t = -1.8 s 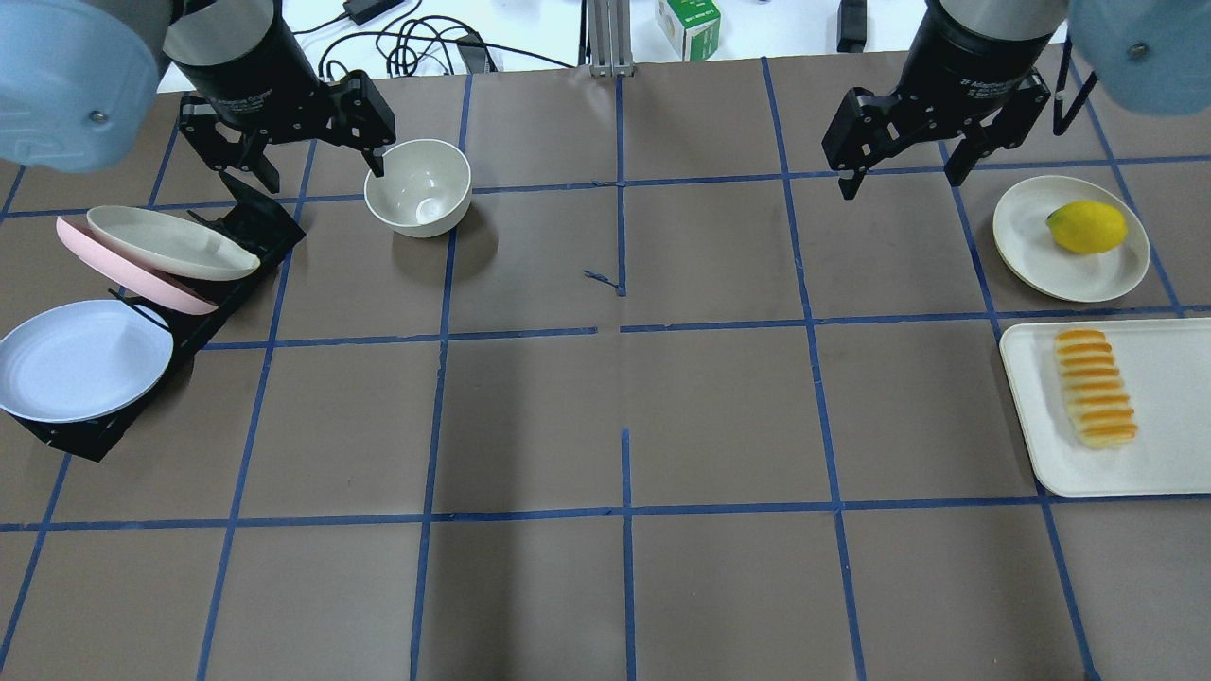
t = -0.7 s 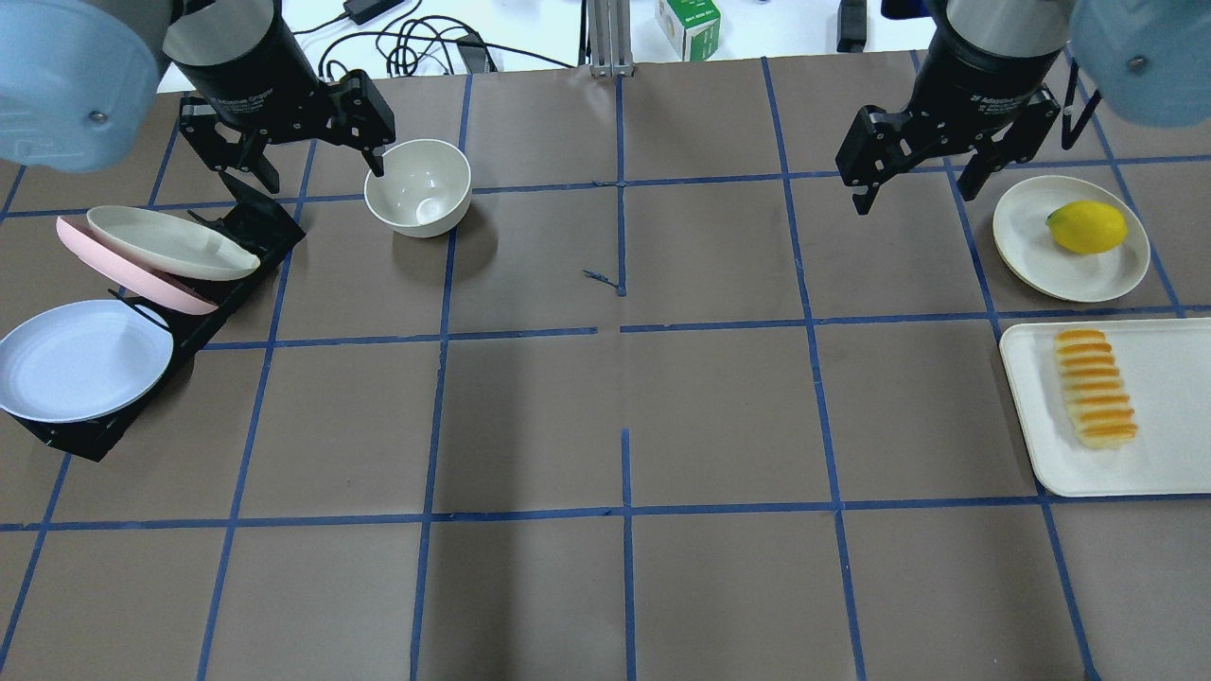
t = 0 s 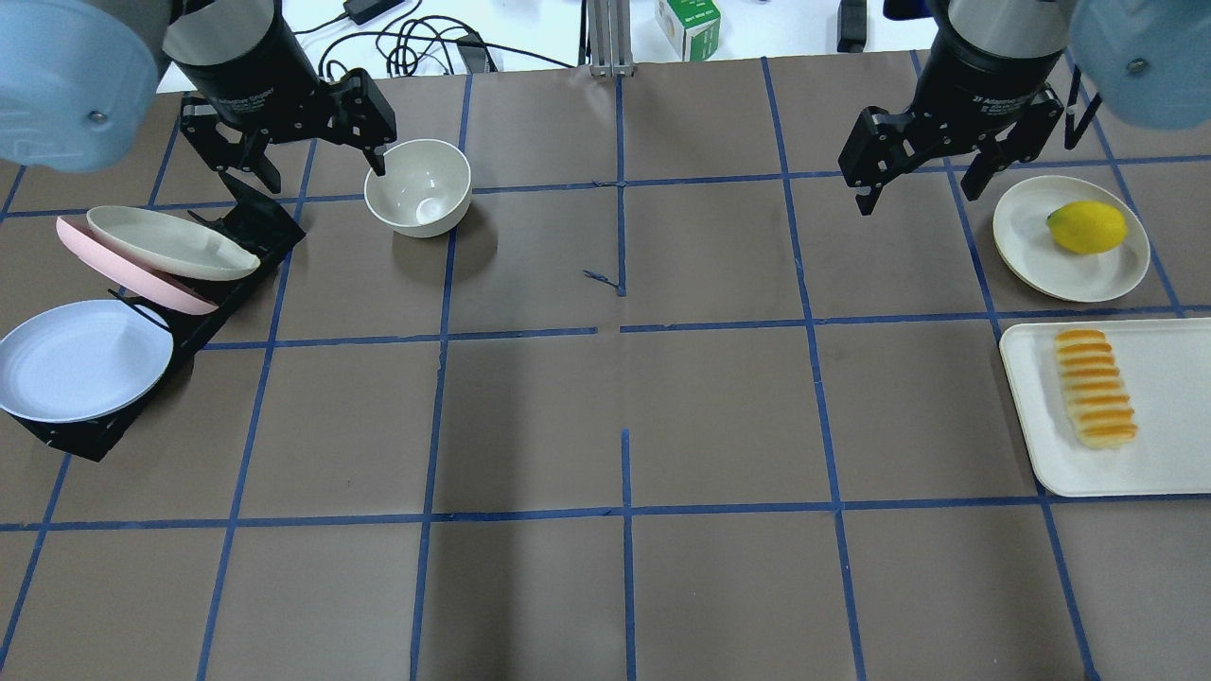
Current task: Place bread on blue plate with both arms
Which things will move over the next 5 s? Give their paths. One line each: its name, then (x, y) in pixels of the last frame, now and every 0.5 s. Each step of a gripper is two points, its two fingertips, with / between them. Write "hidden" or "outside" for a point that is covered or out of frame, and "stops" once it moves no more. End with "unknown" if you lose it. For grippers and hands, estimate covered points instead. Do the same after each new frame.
ridged yellow bread: (1096, 388) (1096, 388) (1096, 388) (1096, 388) (1096, 388) (1096, 388) (1097, 388) (1099, 388) (1113, 382) (1135, 362) (1154, 326)
robot's left gripper: (283, 185)/(378, 169) (280, 185)/(375, 169) (219, 178)/(316, 156) (32, 186)/(132, 149) outside outside outside/(24, 344) outside/(42, 366) outside/(25, 377) outside/(17, 387) outside
robot's right gripper: (865, 207)/(962, 194) (877, 211)/(974, 200) (941, 234)/(1038, 227) (1012, 278)/(1106, 275) (1061, 355)/(1144, 358) (1055, 369)/(1132, 371) (1052, 376)/(1123, 373) (1066, 384)/(1115, 380) (1097, 378)/(1106, 377) (1124, 356)/(1134, 355) (1139, 325)/(1147, 324)

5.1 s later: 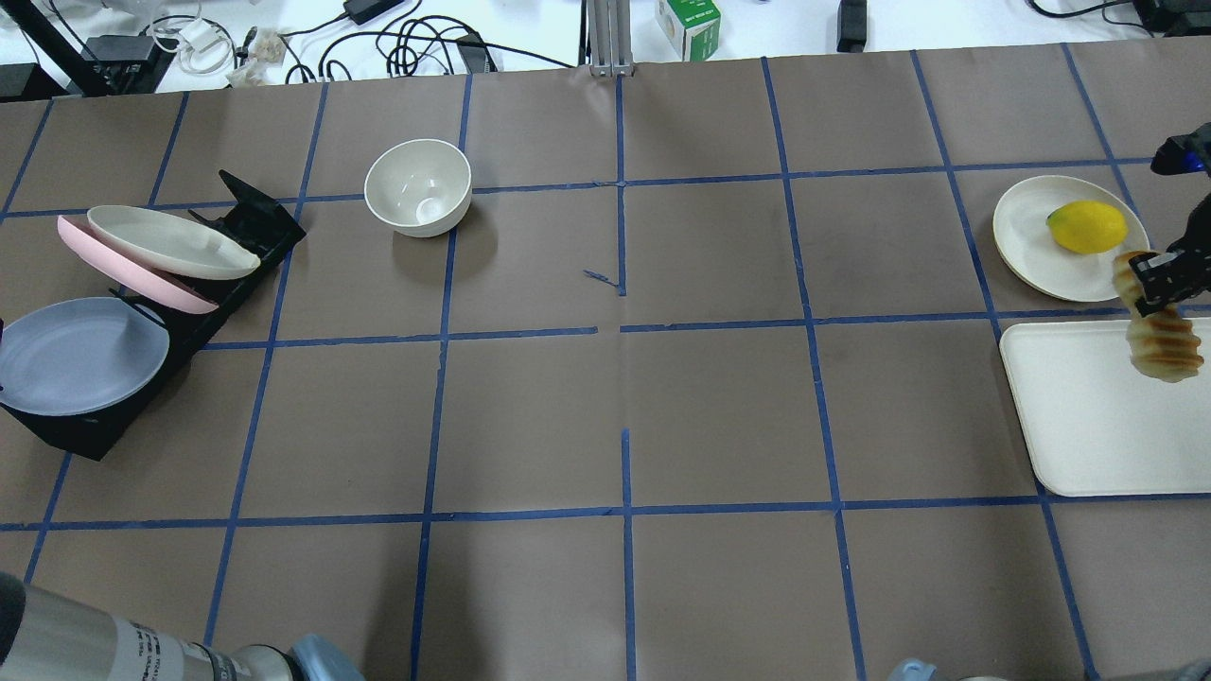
ridged yellow bread: (1158, 316) (1112, 290) (1059, 276) (1006, 264) (953, 252) (871, 255) (797, 276) (742, 305) (693, 322) (645, 340) (632, 340)
light blue plate: (78, 356) (49, 347) (156, 309) (280, 268) (404, 226) (535, 270) (618, 312) (634, 325) stops
robot's left gripper: outside outside outside outside (282, 229)/(282, 229) (487, 266)/(487, 266) (557, 313)/(557, 313) (555, 295)/(570, 297) (488, 251)/(550, 257) (336, 227)/(420, 227) (300, 211)/(392, 206)
robot's right gripper: (1142, 313)/(1151, 311) (1100, 285)/(1109, 283) (1047, 275)/(1056, 273) (991, 267)/(1000, 264) (946, 243)/(954, 241) (854, 247)/(862, 245) (786, 265)/(794, 264) (727, 288)/(735, 288) (666, 309)/(674, 310) (636, 321)/(646, 322) (614, 304)/(670, 313)

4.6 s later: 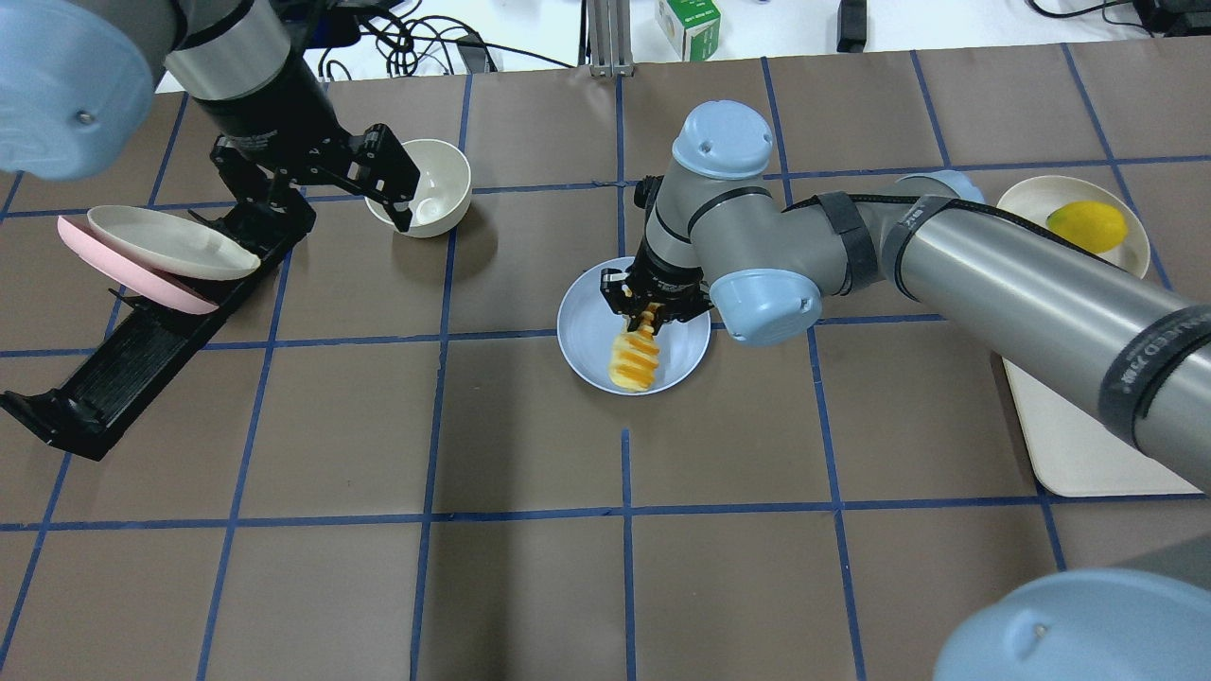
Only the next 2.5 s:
robot's left gripper: (320, 226)/(407, 225) (303, 206)/(394, 200) (312, 200)/(401, 190) (305, 195)/(395, 184) stops
robot's right gripper: (633, 323)/(648, 325) (614, 294)/(674, 304) (713, 200)/(790, 204) (823, 162)/(918, 155) (845, 182)/(946, 174) (856, 177)/(959, 167)

